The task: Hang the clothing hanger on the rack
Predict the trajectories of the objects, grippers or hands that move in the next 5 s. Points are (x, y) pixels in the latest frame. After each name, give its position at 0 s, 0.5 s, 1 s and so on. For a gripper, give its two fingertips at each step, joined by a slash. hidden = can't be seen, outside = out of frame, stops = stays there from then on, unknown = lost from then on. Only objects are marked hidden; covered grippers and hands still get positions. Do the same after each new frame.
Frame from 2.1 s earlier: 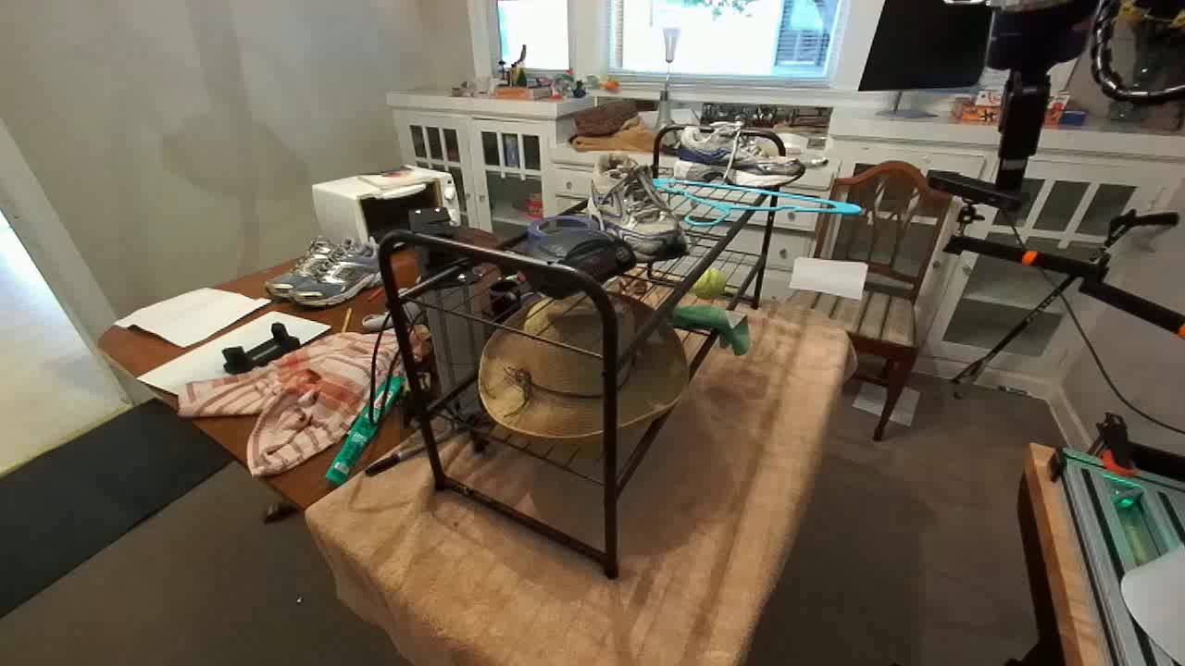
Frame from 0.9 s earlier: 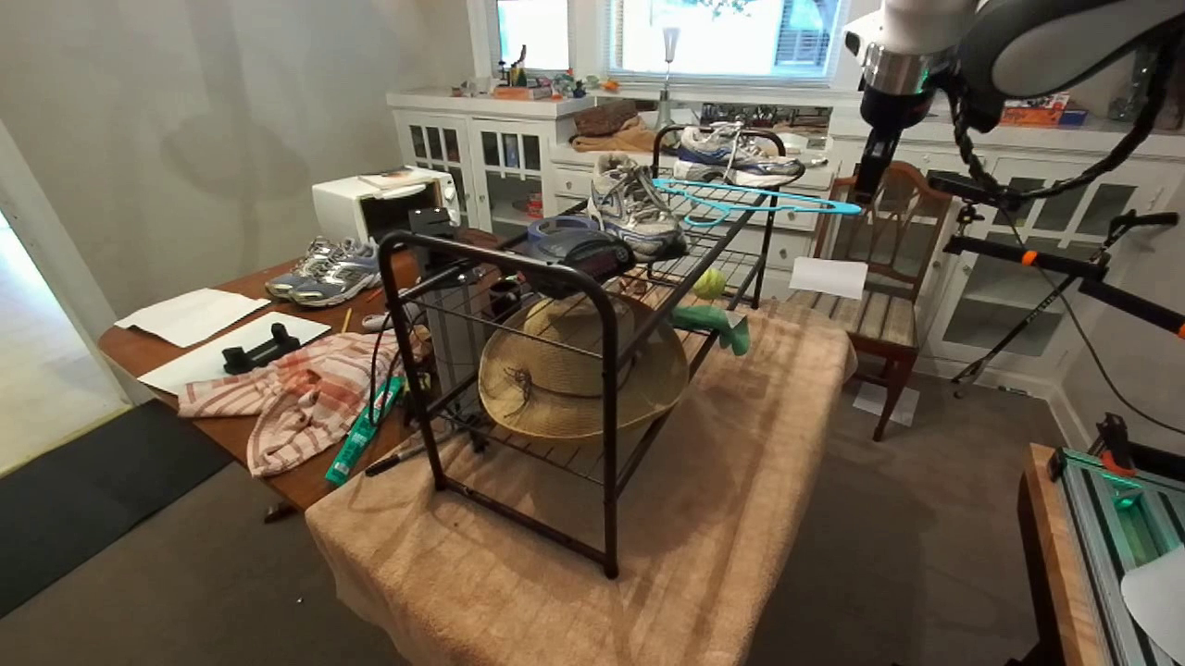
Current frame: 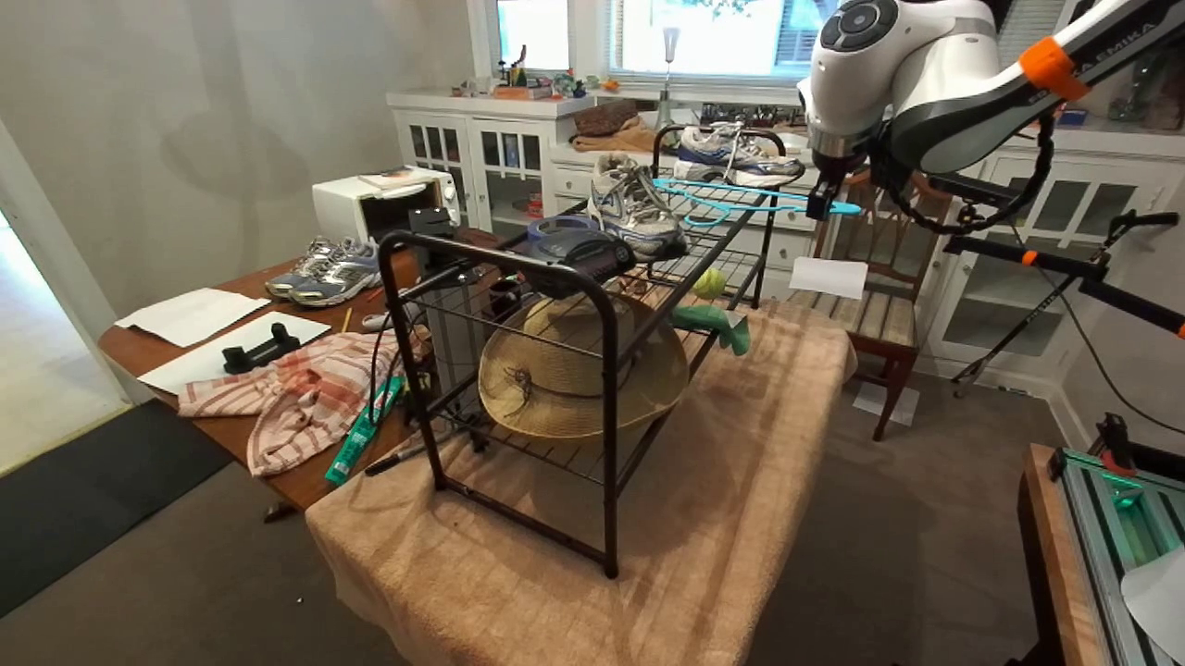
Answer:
gripper: (844, 170)/(821, 215) (831, 177)/(813, 220) (821, 187)/(808, 222) (810, 177)/(798, 210) (813, 169)/(800, 201) (814, 172)/(801, 205) (809, 178)/(796, 212) (807, 176)/(794, 210) (805, 171)/(793, 206) (808, 184)/(798, 212) (814, 190)/(806, 213)

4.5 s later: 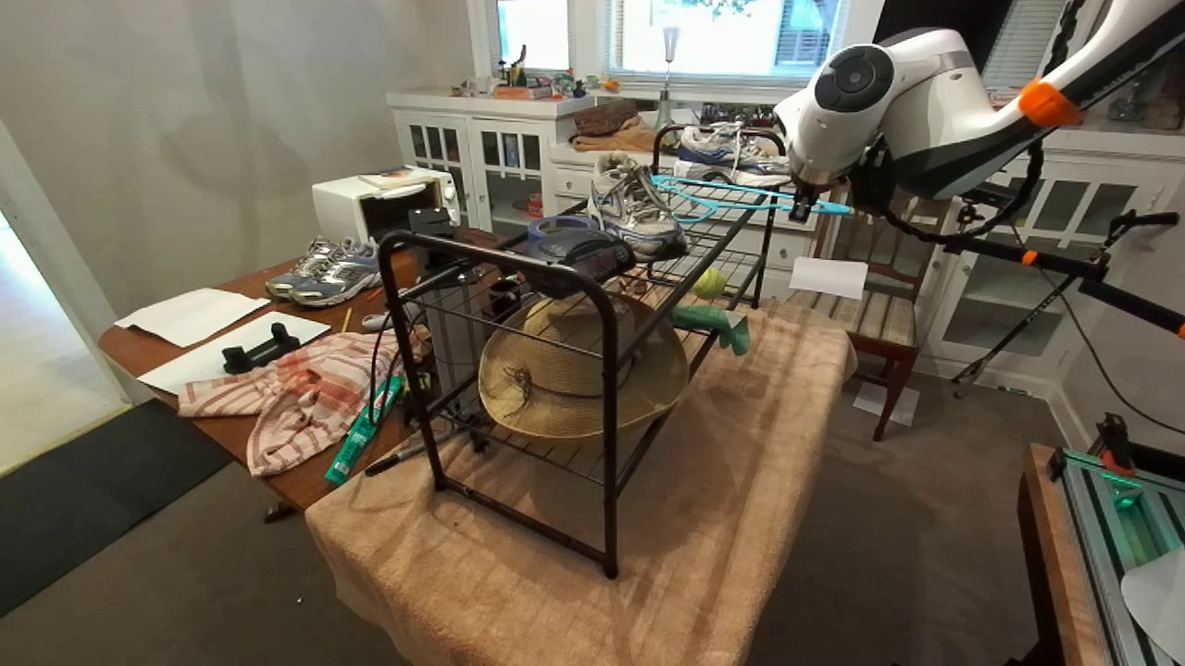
blue clothes hanger: (746, 198) (745, 198) (744, 198) (742, 183) (747, 145) (781, 113) (844, 101) (902, 94) (886, 143) (868, 189) (867, 218)
gripper: (808, 184)/(797, 212) (814, 189)/(806, 213) (814, 195)/(808, 214) (810, 199)/(809, 203) (807, 172)/(805, 177) (866, 115)/(863, 118) (946, 81)/(941, 84) (953, 118)/(948, 119) (936, 160)/(931, 161) (914, 204)/(910, 206) (918, 230)/(914, 232)

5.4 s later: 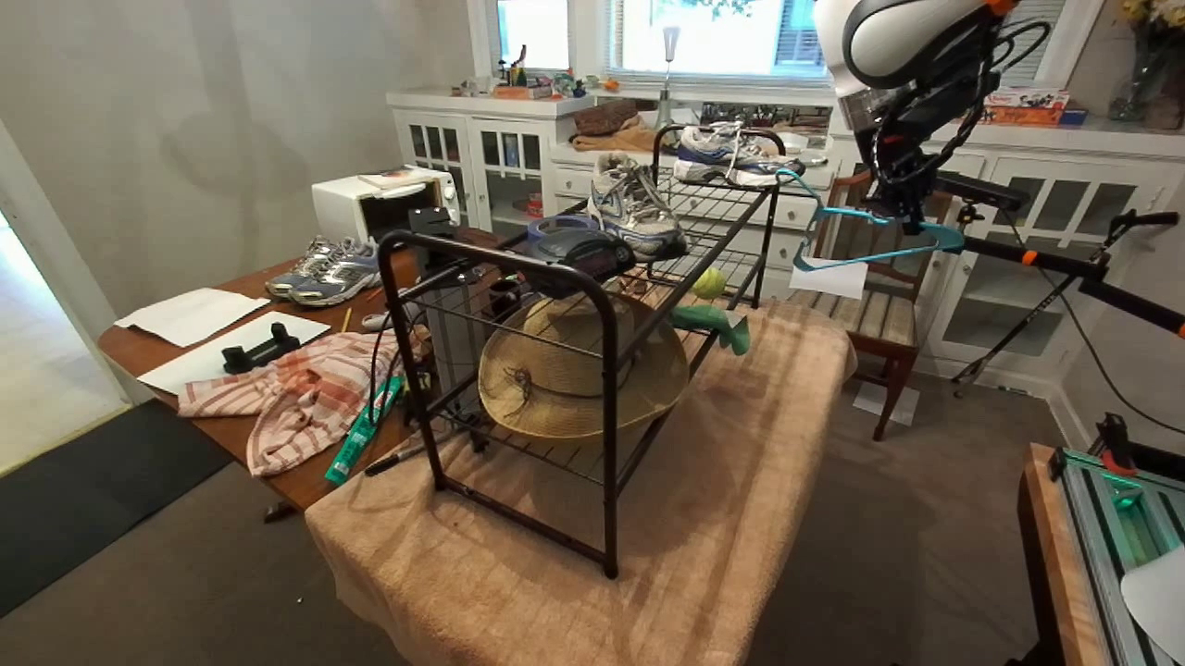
blue clothes hanger: (865, 229) (863, 224) (861, 224) (855, 222) (849, 220) (845, 217) (843, 216) (843, 217) (844, 223) (840, 229) (828, 243)
gripper: (919, 230)/(915, 232) (921, 218)/(918, 220) (916, 213)/(913, 215) (908, 204)/(905, 207) (904, 193)/(902, 196) (906, 187)/(904, 189) (904, 183)/(902, 185) (898, 181)/(896, 184) (903, 185)/(901, 187) (895, 200)/(892, 202) (875, 226)/(872, 228)

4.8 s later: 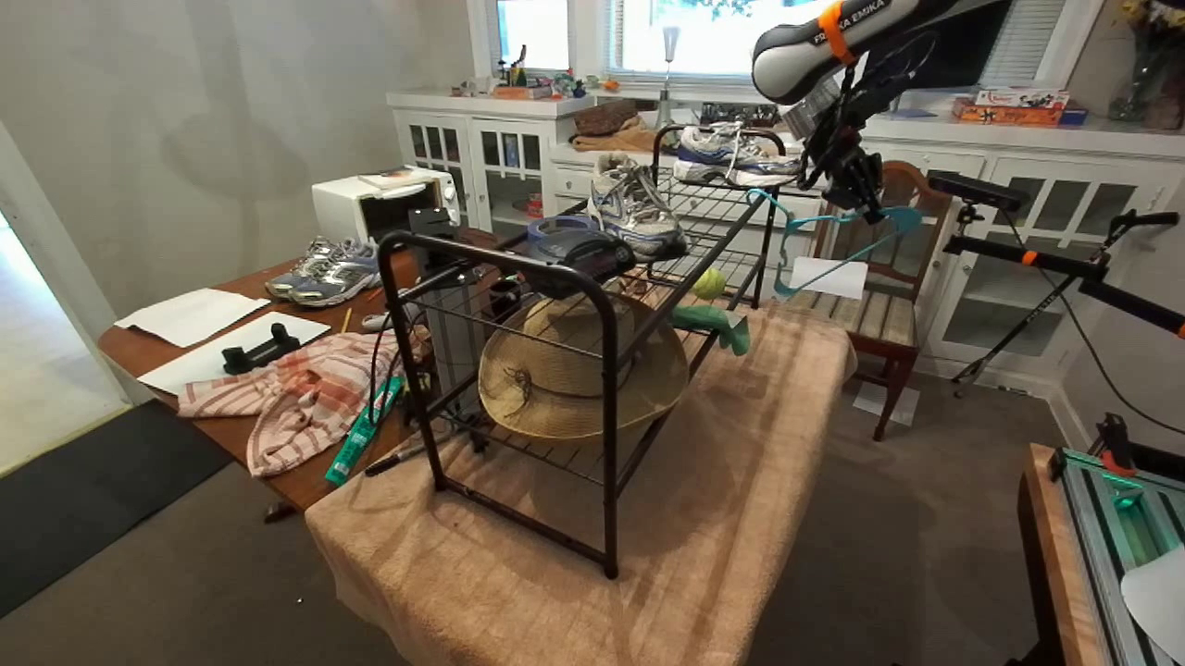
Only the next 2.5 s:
blue clothes hanger: (829, 239) (824, 249) (791, 268) stops
gripper: (881, 218)/(879, 220) (874, 236)/(871, 239) (877, 233)/(856, 252) (877, 205)/(843, 239) (869, 196)/(841, 231) (885, 170)/(871, 202)

